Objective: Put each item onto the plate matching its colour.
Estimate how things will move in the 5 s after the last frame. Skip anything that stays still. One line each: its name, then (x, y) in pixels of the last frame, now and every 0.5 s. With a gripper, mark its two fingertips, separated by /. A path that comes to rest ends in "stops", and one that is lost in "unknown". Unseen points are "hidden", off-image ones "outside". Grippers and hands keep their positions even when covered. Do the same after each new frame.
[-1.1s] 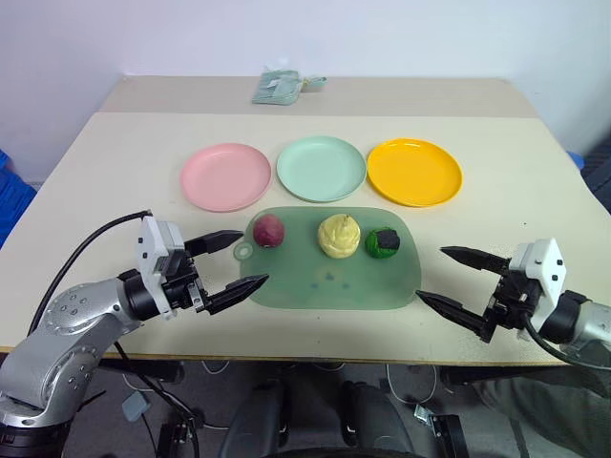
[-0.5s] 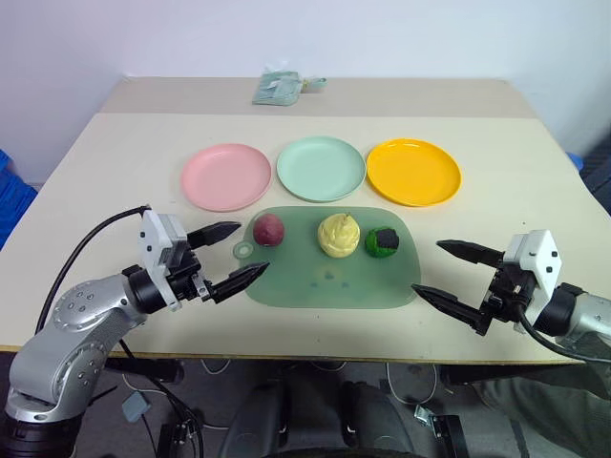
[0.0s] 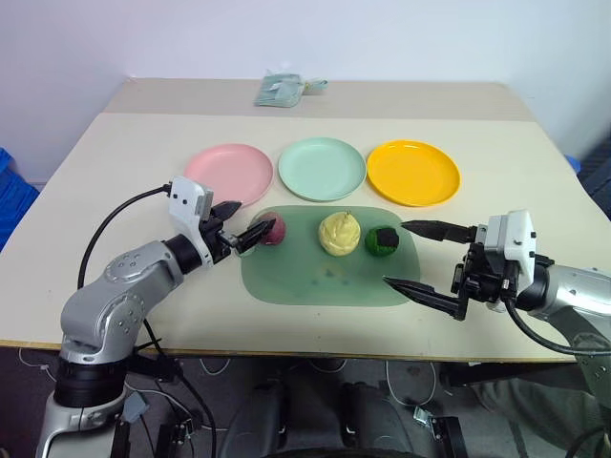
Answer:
dark red round fruit: (268, 230) (268, 230) (269, 229) (269, 228) (269, 227) (269, 226) (268, 224) (231, 166) (226, 190) (240, 188) (236, 189)
left gripper: (242, 202)/(276, 219) (252, 216)/(283, 224) (262, 213)/(277, 218) (263, 211)/(275, 214) (264, 211)/(276, 213) (260, 218)/(282, 222) (256, 224)/(287, 230) (220, 168)/(249, 165) (214, 176)/(241, 170) (293, 176)/(325, 195) (283, 201)/(307, 233)
right gripper: (401, 224)/(383, 279) (399, 223)/(382, 279) (398, 221)/(380, 277) (395, 219)/(377, 274) (393, 218)/(375, 273) (393, 217)/(374, 271) (392, 216)/(372, 269) (392, 214)/(371, 267) (392, 213)/(370, 264) (386, 206)/(364, 258) (370, 205)/(348, 250)

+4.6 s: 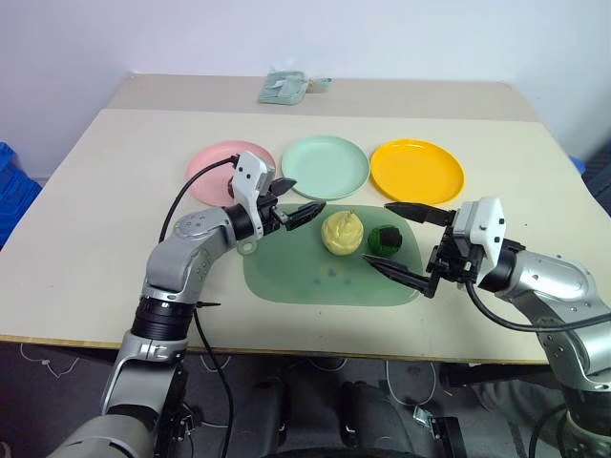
dark red round fruit: (240, 188) (235, 189) (231, 190) (227, 191) stops
yellow pear: (343, 234) (340, 233) (338, 232) (336, 229) (335, 221) (365, 182) (396, 169) (407, 167) stops
green fruit with black patch: (386, 240) (383, 240) (380, 239) (376, 238) (371, 237) (371, 237) (371, 237) (371, 237) (370, 236) (355, 201) (329, 161)
left gripper: (297, 181)/(327, 202) (279, 206)/(302, 241) (262, 230)/(277, 279) (246, 245)/(257, 303) (234, 246)/(245, 303) (239, 232)/(261, 285) (244, 228)/(273, 278) (267, 227)/(289, 276) (273, 230)/(292, 281) (265, 232)/(288, 281) (248, 226)/(279, 269)
right gripper: (384, 205)/(362, 255) (366, 205)/(344, 248) (349, 204)/(327, 242) (339, 203)/(317, 234) (342, 198)/(321, 224) (379, 146)/(350, 166) (414, 116)/(380, 129) (416, 153)/(385, 173) (389, 209)/(366, 229) (357, 192)/(340, 208) (334, 135)/(311, 153)

